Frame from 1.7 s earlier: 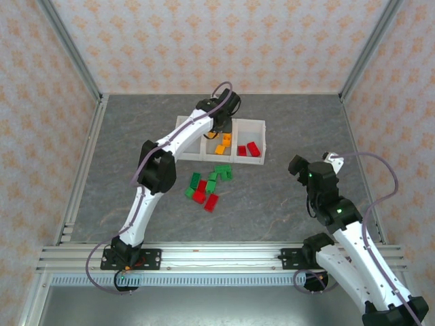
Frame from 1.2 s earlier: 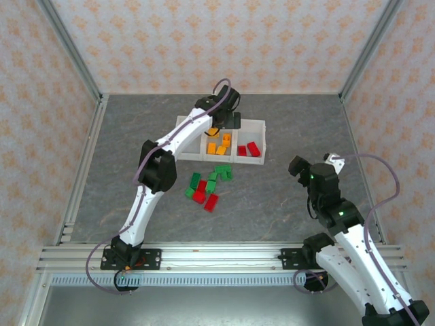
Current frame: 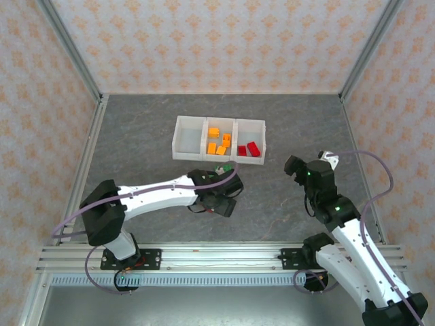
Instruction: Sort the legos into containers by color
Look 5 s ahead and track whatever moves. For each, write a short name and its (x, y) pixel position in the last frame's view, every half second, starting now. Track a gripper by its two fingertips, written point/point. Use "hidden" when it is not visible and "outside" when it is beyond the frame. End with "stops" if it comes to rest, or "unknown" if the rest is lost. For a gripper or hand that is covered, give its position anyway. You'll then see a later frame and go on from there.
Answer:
long red brick: (211, 202) (211, 203) (211, 203) (213, 205) (221, 201) (239, 187) hidden hidden hidden (247, 137) (247, 137)
robot's left gripper: (208, 199)/(227, 207) (208, 204)/(226, 212) (200, 201)/(217, 206) (205, 201)/(219, 205) (215, 201)/(222, 204) (244, 174)/(250, 176) (254, 135)/(261, 136) (248, 123)/(254, 123) (235, 119)/(253, 117) (228, 115)/(252, 114) (185, 147)/(211, 145)
robot's right gripper: (294, 159)/(317, 171) (295, 159)/(318, 171) (295, 159)/(318, 171) (296, 159)/(318, 171) (296, 158)/(318, 171) (302, 157)/(324, 170) (303, 157)/(325, 170) (305, 156)/(327, 170) (304, 158)/(326, 171) (302, 158)/(324, 170) (294, 158)/(316, 169)

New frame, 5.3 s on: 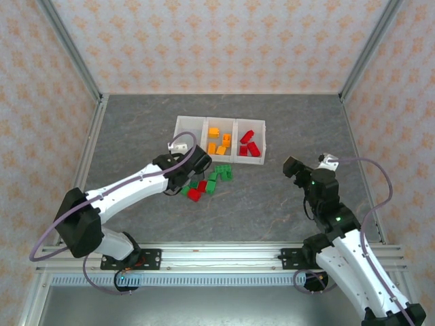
robot's left gripper: (168, 172)/(194, 169) (177, 190)/(198, 189) (184, 192)/(204, 193) (190, 187)/(207, 190) (188, 184)/(205, 187) (187, 190)/(202, 194) (192, 192)/(205, 197) (195, 192)/(204, 196) (209, 153)/(220, 155) (239, 120)/(248, 121) (246, 125)/(261, 126)

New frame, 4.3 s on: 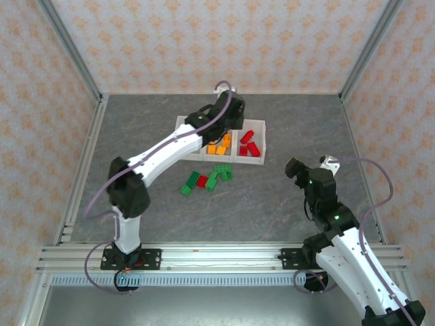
robot's left gripper: (226, 114)/(236, 114) (245, 129)/(254, 129) (244, 118)/(267, 120) (221, 116)/(246, 119) (208, 156)/(229, 165) (203, 177)/(220, 185) (202, 180)/(217, 186) (205, 180)/(217, 185) (206, 177)/(218, 182) (208, 180)/(217, 184) (209, 183)/(218, 188)

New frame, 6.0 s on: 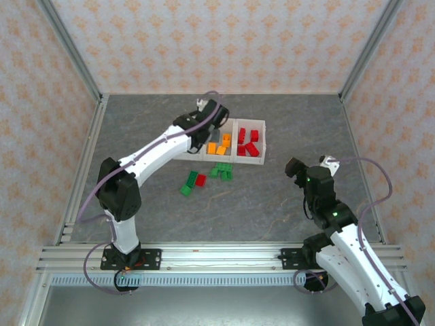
robot's left gripper: (201, 130)/(208, 131) (188, 125)/(195, 125) (180, 125)/(200, 123) (175, 133)/(199, 130) (202, 155)/(225, 158) (202, 171)/(219, 175) (205, 169)/(218, 172) (205, 171)/(216, 173) (206, 171)/(216, 173) (209, 172)/(216, 173) (205, 167)/(211, 168)

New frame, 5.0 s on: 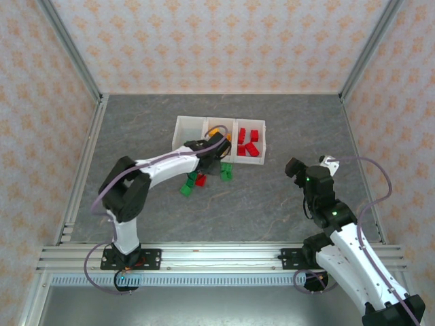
small green brick: hidden hidden hidden (192, 132) (190, 139) hidden hidden (185, 143) stops
robot's left gripper: (205, 166)/(211, 167) (187, 118)/(193, 117) (189, 123)/(194, 123) (183, 127)/(193, 127) (182, 125)/(196, 124) (185, 147)/(209, 148) (209, 168)/(234, 170) (215, 174)/(239, 175) (216, 176)/(235, 177) (221, 175)/(231, 176) (217, 174)/(225, 176)

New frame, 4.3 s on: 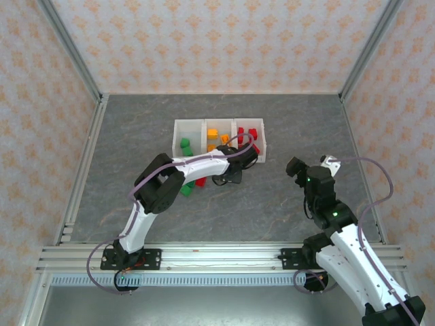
small green brick: (185, 143) (185, 143) (185, 143) (185, 143) (185, 143) (186, 143) (189, 142) (188, 140) (190, 143) (194, 145) hidden
robot's left gripper: (219, 175)/(232, 176) (221, 176)/(229, 177) (208, 156)/(217, 157) (177, 133)/(186, 133) (181, 130)/(189, 130) (182, 129)/(190, 129) (183, 128)/(198, 128) (183, 127)/(198, 127) (186, 125)/(201, 124) (195, 124)/(195, 124) (204, 148)/(215, 148)

